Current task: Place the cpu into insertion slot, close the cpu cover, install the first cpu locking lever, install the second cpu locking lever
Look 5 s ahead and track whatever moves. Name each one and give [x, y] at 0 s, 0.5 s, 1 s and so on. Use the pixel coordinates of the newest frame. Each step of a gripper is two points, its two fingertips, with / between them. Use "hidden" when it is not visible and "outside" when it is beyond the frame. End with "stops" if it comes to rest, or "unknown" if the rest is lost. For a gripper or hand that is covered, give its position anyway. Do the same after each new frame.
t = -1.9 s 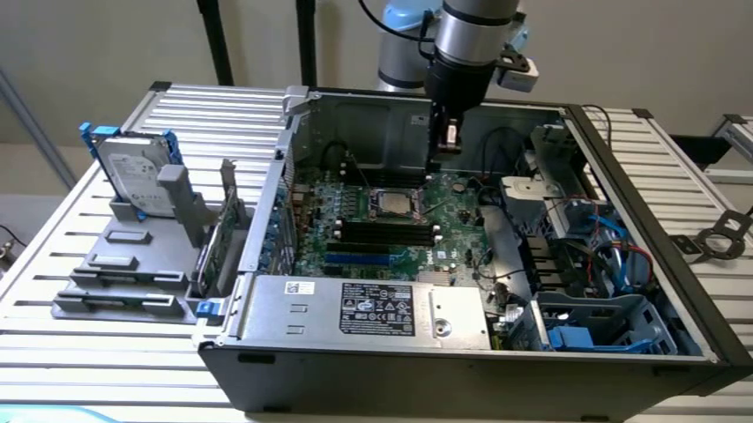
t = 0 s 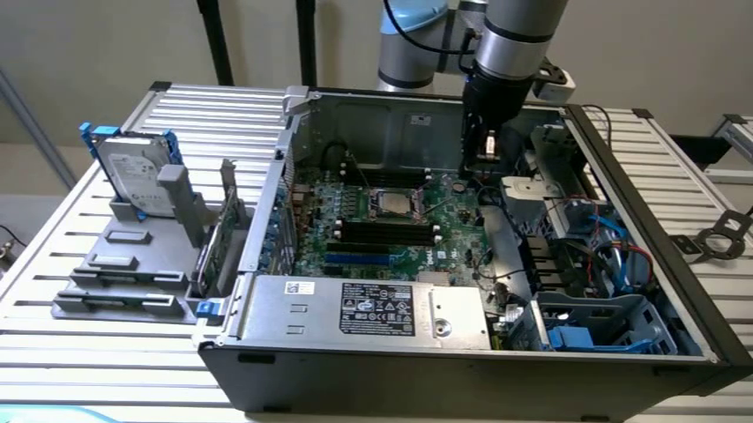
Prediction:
metal cpu locking lever: [434, 208] [434, 208] [434, 208] [434, 208] [434, 208] [434, 207] [432, 206] [429, 204] [426, 203] [423, 202] [419, 201]
gripper: [465, 182]/[465, 182] [466, 186]/[465, 186] [465, 191]/[465, 191] [464, 195]/[464, 195] [460, 195]/[460, 195] [453, 194]/[453, 194] [447, 193]/[447, 193] [442, 194]/[442, 194] [433, 194]/[433, 194] [424, 194]/[424, 194] [418, 194]/[418, 193]

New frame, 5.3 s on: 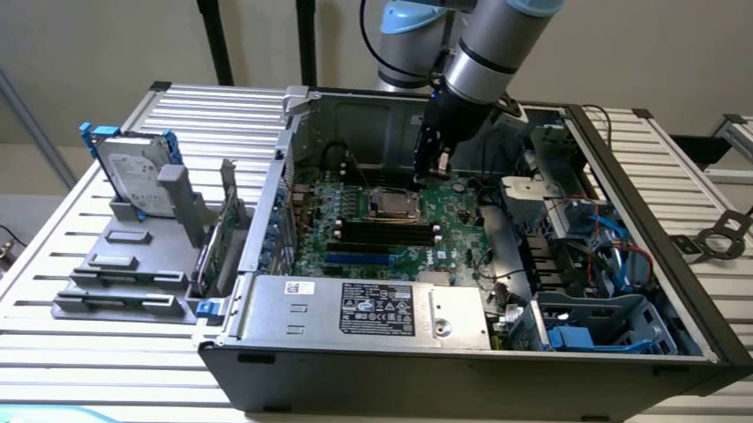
metal cpu locking lever: [416, 201] [410, 201] [404, 204] [399, 207] [397, 209] stops
gripper: [413, 193]/[413, 193] [401, 194]/[401, 194] [387, 195]/[387, 195] [378, 198]/[378, 198] [374, 200]/[374, 200] stops

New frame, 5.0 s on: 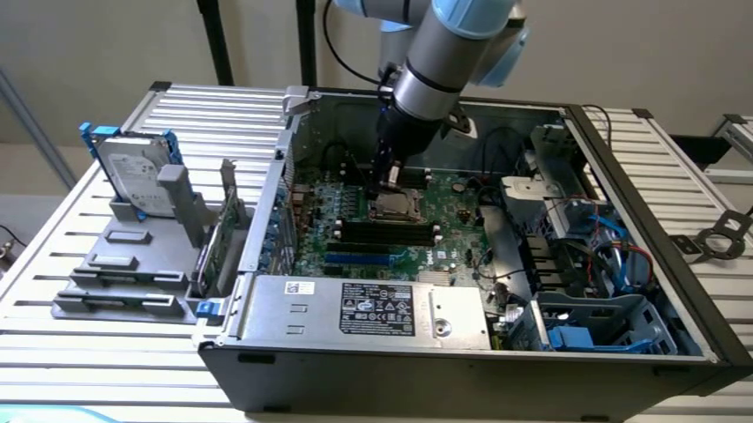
gripper: [371, 202]/[371, 202] [362, 202]/[362, 202] [355, 200]/[355, 199] [355, 199]/[355, 199] [355, 199]/[355, 198] [355, 198]/[355, 198] [355, 198]/[355, 198] [352, 194]/[352, 194] [345, 190]/[345, 190] stops

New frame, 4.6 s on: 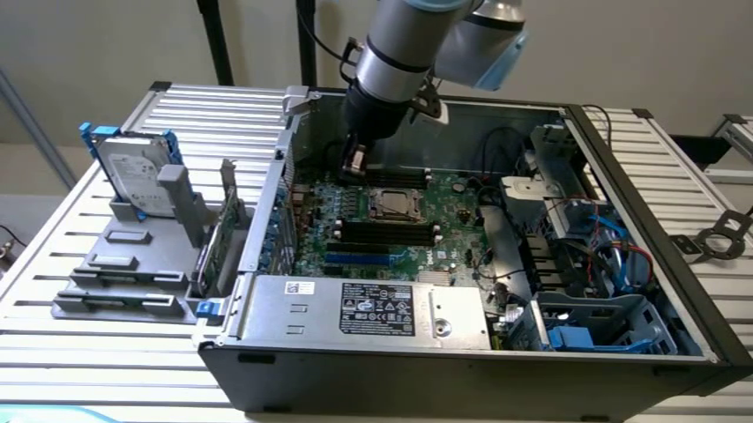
gripper: [343, 188]/[343, 188] [343, 187]/[343, 187] [344, 185]/[344, 185] [345, 184]/[345, 184] [347, 183]/[347, 182] [349, 181]/[349, 181] [351, 180]/[351, 180] [353, 179]/[353, 179] [354, 178]/[354, 178] [349, 177]/[350, 177] [345, 174]/[346, 174]

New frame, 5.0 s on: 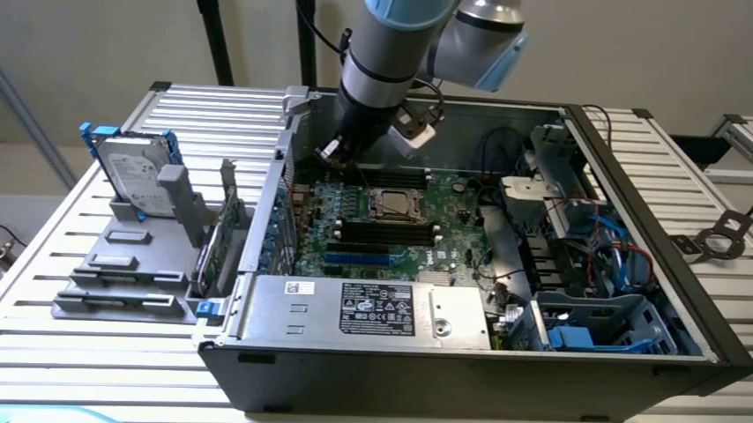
metal cpu locking lever: [359, 170] [359, 170] [359, 170] [359, 170] [359, 170] [359, 170] [359, 170] [360, 170] [363, 170] [366, 168] [376, 168]
gripper: [345, 174]/[346, 174] [345, 171]/[345, 171] [345, 170]/[345, 170] [346, 170]/[346, 170] [343, 171]/[343, 171] [342, 170]/[343, 170] [343, 168]/[344, 168] [346, 167]/[347, 166] [351, 166]/[351, 166] [355, 166]/[356, 166] [363, 166]/[363, 166]

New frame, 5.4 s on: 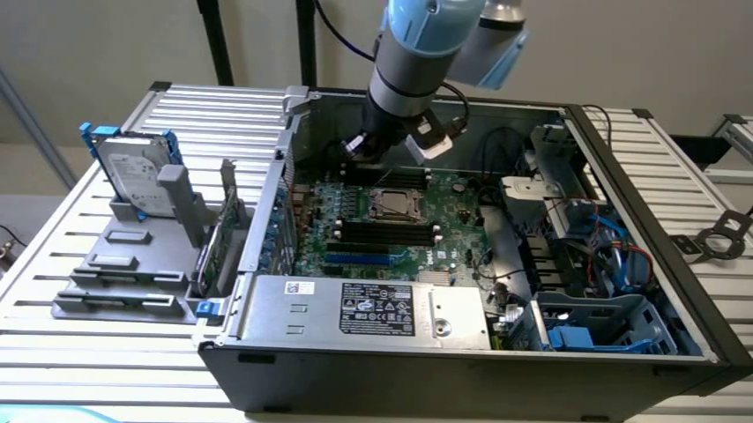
gripper: [373, 165]/[373, 165] [380, 167]/[380, 167] [379, 171]/[380, 171] [379, 174]/[380, 174] [378, 178]/[379, 178] [378, 182]/[379, 182] stops

